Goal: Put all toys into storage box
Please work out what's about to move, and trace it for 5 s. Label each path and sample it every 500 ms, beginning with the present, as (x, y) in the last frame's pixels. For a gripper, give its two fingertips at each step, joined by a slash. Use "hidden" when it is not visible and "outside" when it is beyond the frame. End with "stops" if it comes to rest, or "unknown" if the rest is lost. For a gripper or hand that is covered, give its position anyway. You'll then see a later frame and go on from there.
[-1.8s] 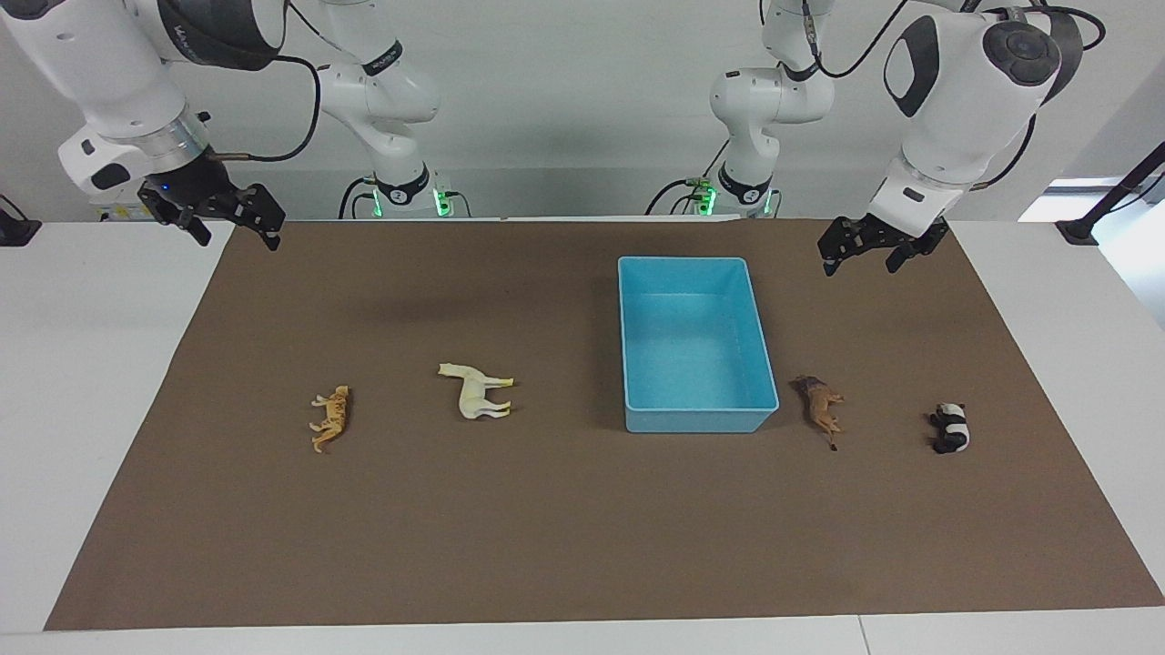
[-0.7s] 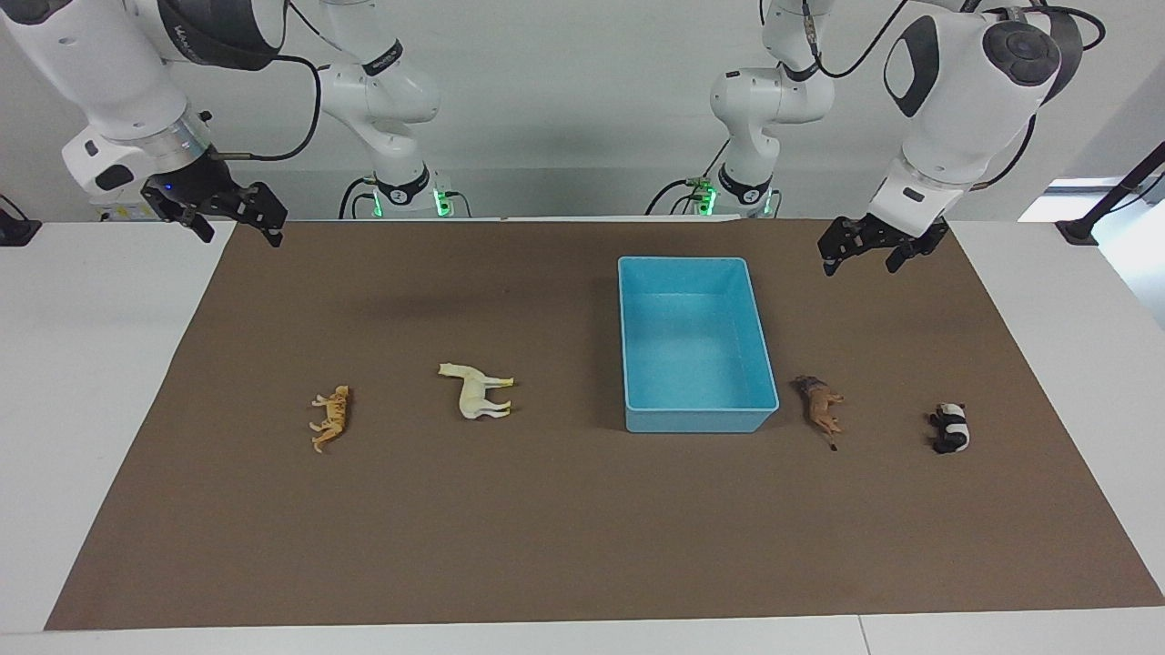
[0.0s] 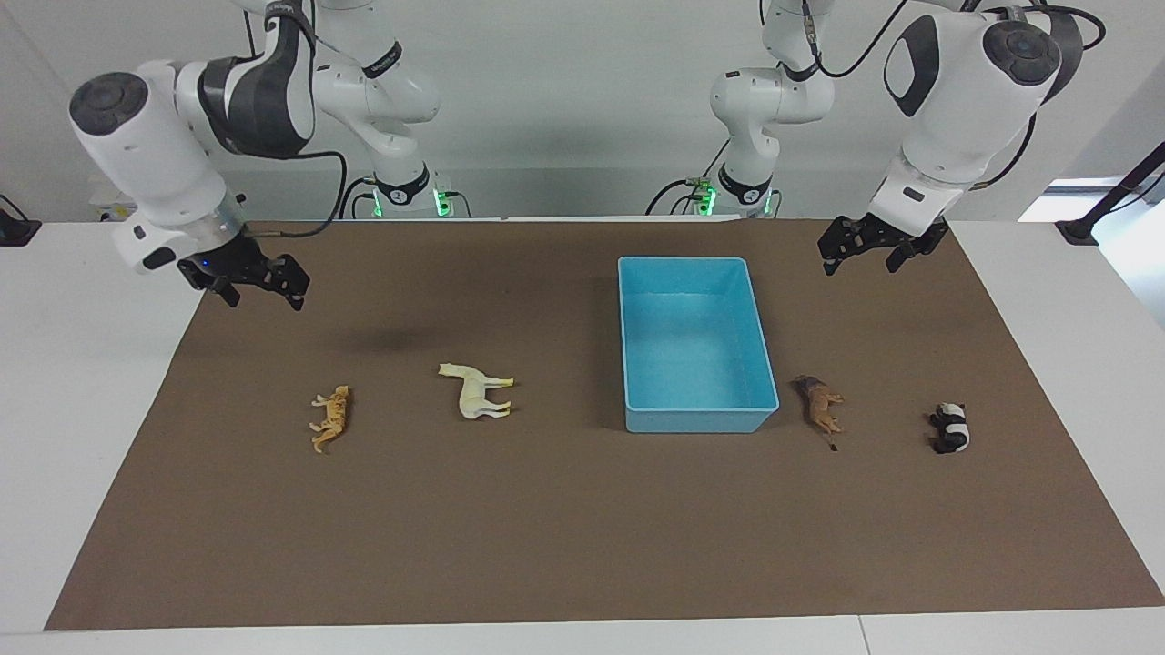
orange toy tiger: (331, 417) (331, 417) (331, 417) (331, 417) (332, 419) (333, 421) (378, 393) (515, 305) (639, 267) (676, 290) (670, 318)
brown toy lion: (821, 406) (821, 406) (821, 406) (821, 406) (828, 403) (811, 386) (735, 372) (679, 378) stops
robot's left gripper: (836, 270)/(894, 265) (854, 336)/(902, 322) (816, 395)/(849, 373) (801, 396)/(828, 379) (825, 388)/(840, 378) (769, 359)/(786, 348) (698, 340)/(732, 321) (839, 353)/(888, 339) (953, 403)/(1007, 394) (952, 425)/(1006, 418) (934, 427)/(986, 422)
robot's right gripper: (249, 340)/(306, 343) (278, 390)/(333, 391) (294, 418)/(347, 419) (299, 426)/(351, 426) (328, 428)/(350, 427) (329, 429)/(348, 428) (317, 390)/(340, 390) (512, 307)/(534, 311) (659, 281)/(680, 284) (679, 310)/(704, 314) (627, 298)/(680, 313)

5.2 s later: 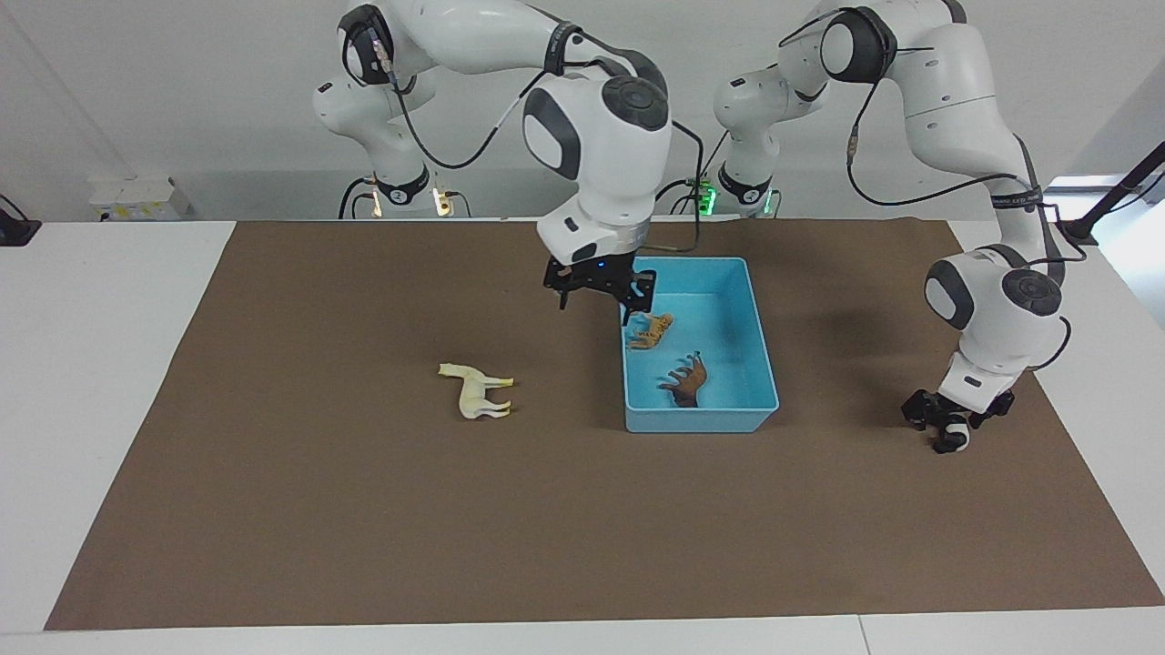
cream toy horse: (477, 391) (477, 391) (478, 393) (483, 388) (494, 374) (619, 283) (687, 277) (688, 316) (653, 353) stops
black and white toy panda: (950, 428) (952, 429) (884, 384) (827, 372) (716, 368) (706, 368) stops
robot's left gripper: (926, 430)/(978, 425) (936, 432)/(964, 428) (892, 410)/(905, 403) (722, 354)/(730, 349) (708, 347)/(746, 321) (817, 272)/(866, 255) (847, 267)/(903, 259) stops
robot's right gripper: (571, 306)/(627, 321) (459, 392)/(514, 402) (452, 389)/(502, 391) (453, 400)/(492, 400) (475, 379)/(498, 381) (600, 286)/(626, 289) (678, 290)/(702, 291) (667, 316)/(705, 320) (587, 292)/(645, 309) (353, 345)/(422, 352) (220, 356)/(292, 353)

